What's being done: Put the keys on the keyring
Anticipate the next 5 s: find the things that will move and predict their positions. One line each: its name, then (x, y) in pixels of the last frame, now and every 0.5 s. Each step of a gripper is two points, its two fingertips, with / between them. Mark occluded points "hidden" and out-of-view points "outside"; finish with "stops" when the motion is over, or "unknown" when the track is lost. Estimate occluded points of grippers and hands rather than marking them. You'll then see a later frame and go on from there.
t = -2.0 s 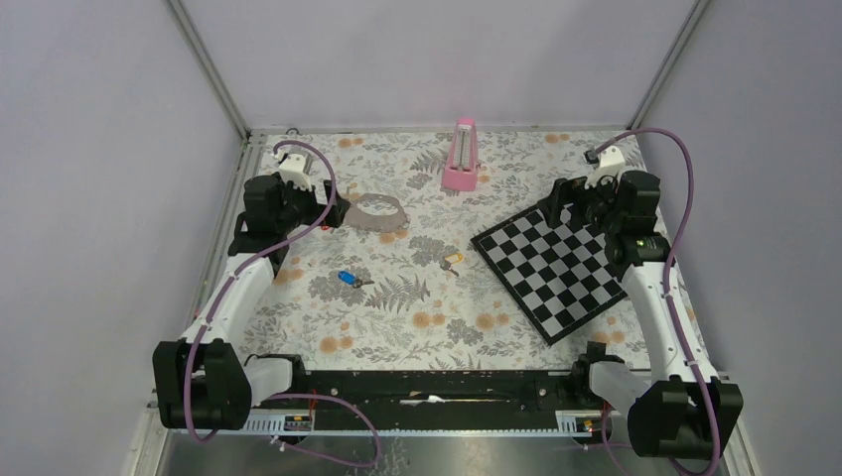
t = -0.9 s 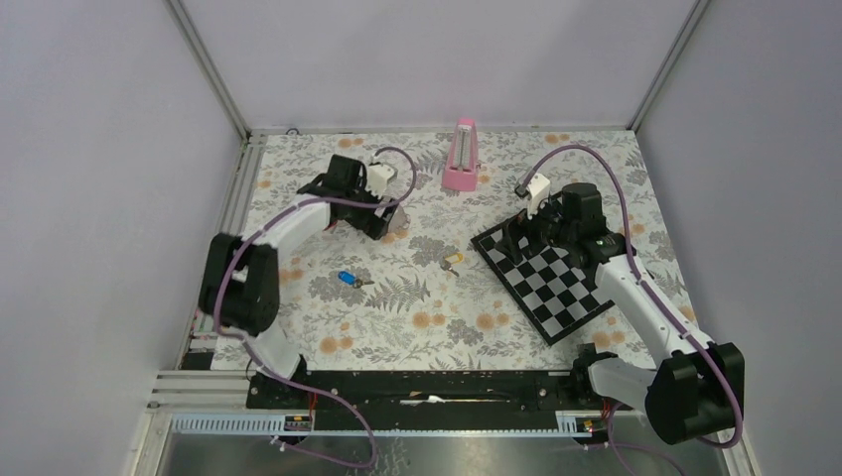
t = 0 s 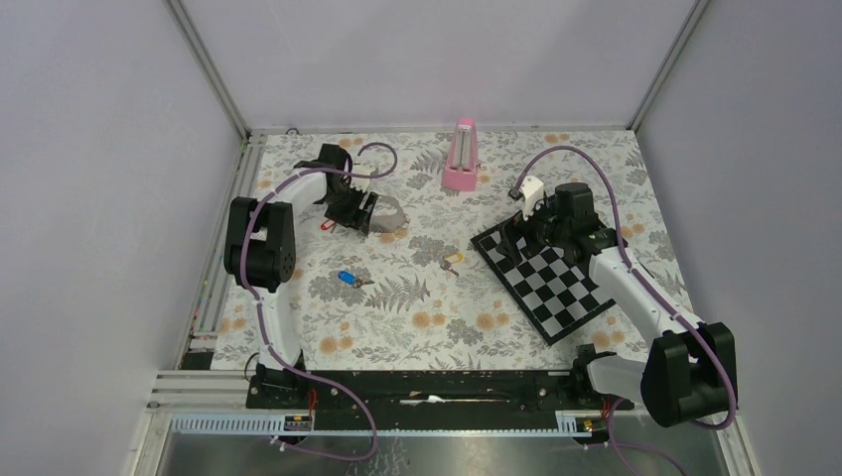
large flat metal keyring: (376, 212) (376, 212) (376, 212) (376, 212) (383, 218) (399, 233) (405, 237) stops
red-tagged key: (328, 226) (328, 226) (328, 226) (328, 226) (335, 231) (355, 244) (361, 249) stops
robot's left gripper: (349, 226)/(368, 234) (350, 230)/(362, 233) (353, 231)/(362, 231) (356, 230)/(360, 230) (360, 229)/(361, 229) (389, 248)/(389, 248) (393, 256)/(395, 258) (392, 253)/(397, 258) (390, 253)/(396, 258) (388, 264)/(395, 267) (396, 257)/(402, 258)

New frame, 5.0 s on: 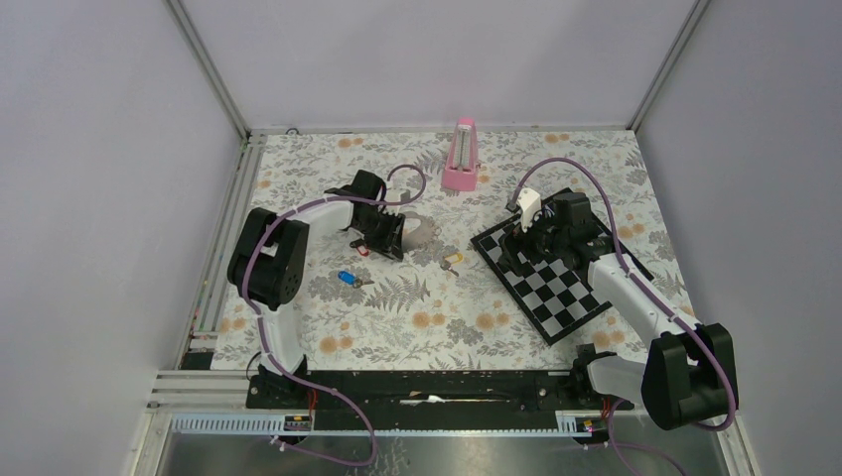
large flat metal keyring: (408, 231) (409, 229) (412, 226) (414, 225) (410, 224) (411, 219) (422, 221) (447, 236) (460, 250) (466, 254) (470, 257)
red-tagged key: (363, 250) (366, 248) (366, 246) (363, 242) (361, 240) (363, 232) (376, 223) (412, 232) (428, 235) (437, 236) (443, 238)
robot's left gripper: (396, 257)/(402, 259) (397, 252)/(404, 253) (399, 250)/(404, 249) (402, 247)/(404, 247) (396, 244)/(396, 244) (390, 228)/(390, 228) (413, 198)/(413, 198) (444, 219)/(444, 219) (453, 226)/(453, 226) stops
robot's right gripper: (500, 259)/(522, 235) (500, 260)/(522, 236) (500, 261)/(522, 236) (501, 262)/(522, 238) (500, 262)/(522, 238) (490, 255)/(511, 231) (469, 225)/(485, 199) (458, 218)/(465, 198) (457, 225)/(459, 214) (457, 223)/(457, 223) (459, 225)/(459, 225)

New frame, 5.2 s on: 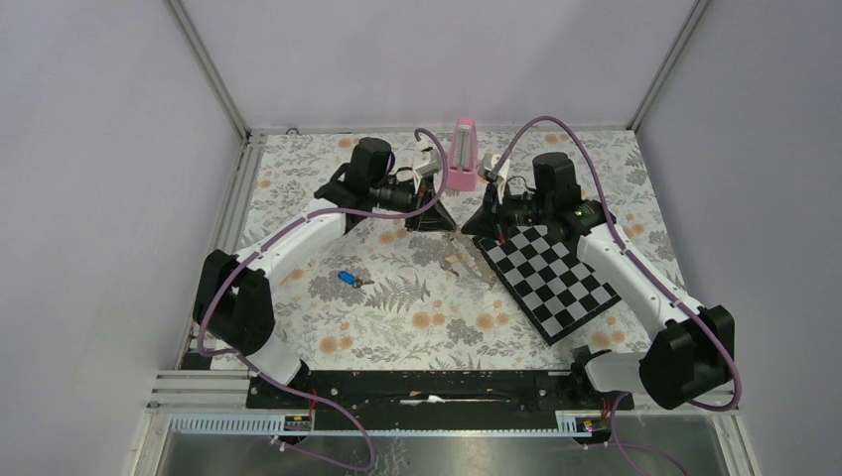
robot's left gripper: (456, 225)/(456, 227) (455, 213)/(455, 231) (464, 219)/(463, 235) (468, 233)/(467, 241) stops
robot's right gripper: (462, 229)/(462, 229) (467, 234)/(467, 234) (468, 236)/(468, 236) (469, 236)/(469, 236) (470, 239)/(470, 239) (468, 243)/(474, 227) (473, 241)/(480, 221) (474, 241)/(479, 226) (472, 246)/(475, 232) (476, 259)/(481, 243) (479, 258)/(482, 249)

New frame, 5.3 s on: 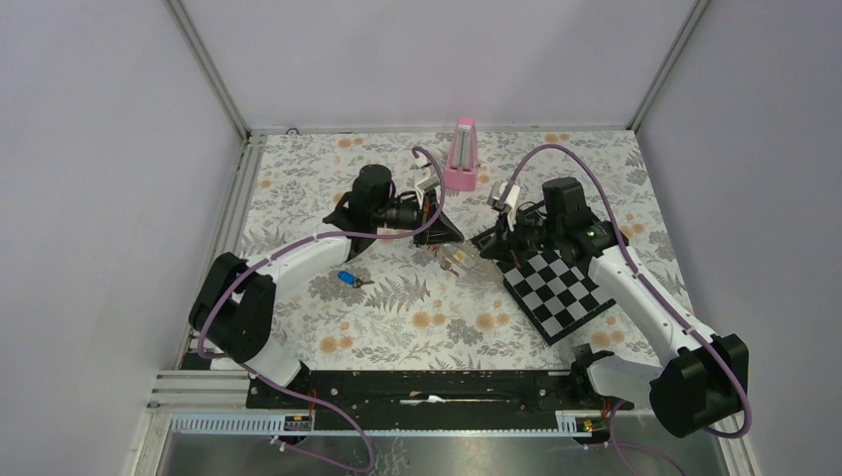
large flat metal keyring: (476, 260) (483, 257) (490, 251) (493, 249) (494, 248) (494, 247) (486, 247) (474, 247) stops
red-tagged key: (435, 249) (444, 245) (454, 245) (458, 244) (460, 244) (463, 243) (456, 250) (447, 259) (434, 249) (437, 253) (441, 255)
robot's right gripper: (481, 253)/(481, 253) (484, 248)/(484, 248) (488, 242)/(488, 242) (488, 240)/(488, 240) (487, 238)/(487, 238) (486, 237)/(486, 237) (485, 247)/(485, 246) (478, 253)/(488, 237) (487, 243)/(499, 227) (483, 256)/(494, 238) (485, 254)/(491, 242)

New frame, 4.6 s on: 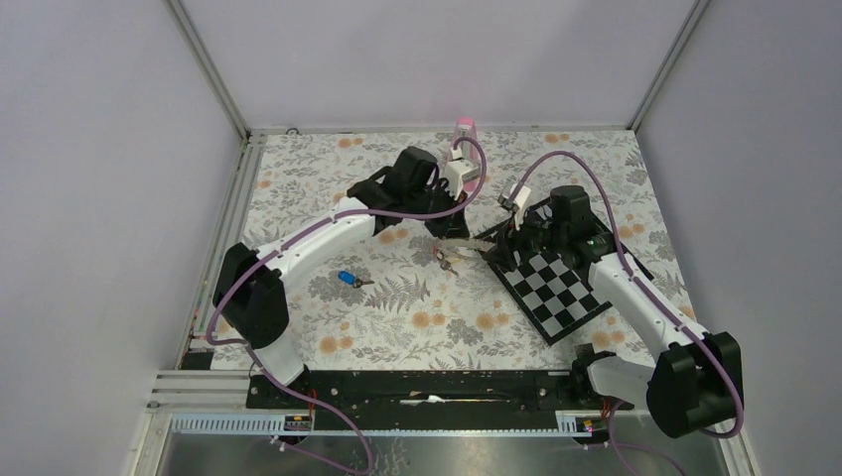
large flat metal keyring: (468, 247) (470, 247) (479, 251) (482, 249) (486, 249) (488, 249) stops
red-tagged key: (438, 254) (442, 255) (440, 241) (442, 239) (445, 237) (448, 238) (450, 237) (451, 236) stops
robot's right gripper: (483, 256)/(493, 238) (485, 254)/(491, 241) (487, 249)/(487, 249) (487, 244)/(487, 244) (489, 244)/(489, 244) (490, 243)/(490, 243) stops

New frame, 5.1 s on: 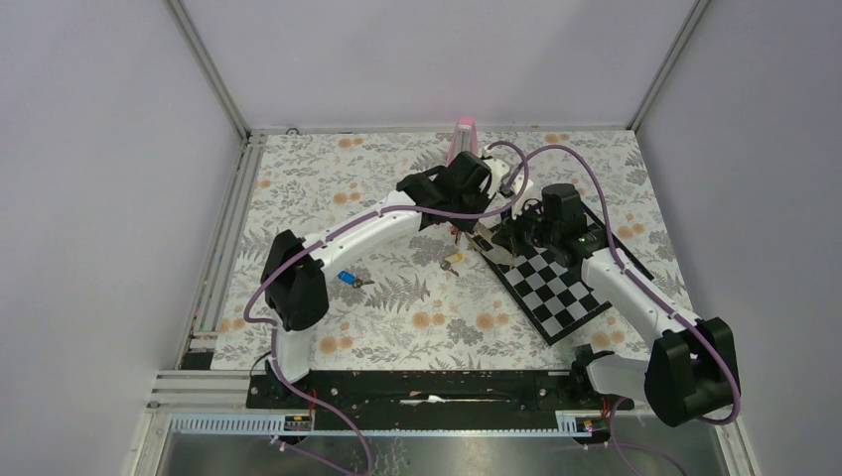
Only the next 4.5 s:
red-tagged key: (455, 231) (457, 233) (457, 231) (456, 231) (456, 230) (457, 231) (455, 233) (449, 232) (447, 225) (475, 222)
robot's left gripper: (474, 223)/(475, 223) (476, 225)/(476, 225) (476, 223)/(476, 224) (477, 222)/(477, 222) (475, 222)/(475, 222) (475, 220)/(475, 220) (477, 219)/(477, 219) (469, 219)/(469, 219) (468, 204)/(468, 204) (480, 225)/(480, 225)
robot's right gripper: (493, 238)/(493, 238) (494, 239)/(494, 239) (493, 238)/(493, 238) (494, 239)/(494, 239) (494, 238)/(494, 238) (496, 239)/(496, 239) (493, 241)/(493, 241) (490, 241)/(493, 238) (486, 238)/(494, 227) (483, 225)/(489, 216)

